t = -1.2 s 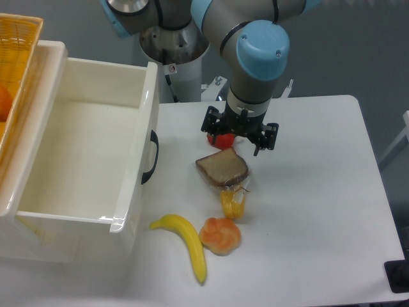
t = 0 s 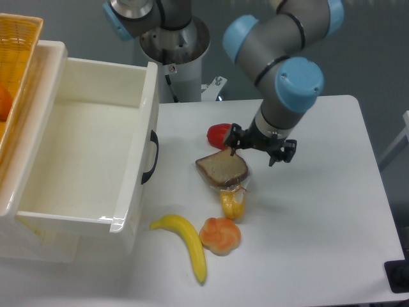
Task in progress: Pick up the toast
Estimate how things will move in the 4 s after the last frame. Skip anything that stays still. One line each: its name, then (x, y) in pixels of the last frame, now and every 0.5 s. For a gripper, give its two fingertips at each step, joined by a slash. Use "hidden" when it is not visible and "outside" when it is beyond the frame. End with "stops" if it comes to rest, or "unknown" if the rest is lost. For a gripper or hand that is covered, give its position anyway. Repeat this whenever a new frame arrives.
wrapped toast slice: (222, 169) (222, 169) (222, 169) (222, 169) (222, 169) (222, 169) (221, 169) (225, 171) (235, 175)
yellow bell pepper: (233, 203) (233, 203) (233, 203) (233, 203) (233, 203) (233, 203) (233, 203) (235, 205) (241, 211)
gripper: (269, 161)/(233, 152) (276, 172)/(242, 161) (276, 175)/(246, 158) (262, 176)/(234, 159) (258, 177)/(231, 159) (252, 179)/(226, 162) (249, 177)/(230, 165) (241, 173)/(241, 173) (254, 178)/(254, 178)

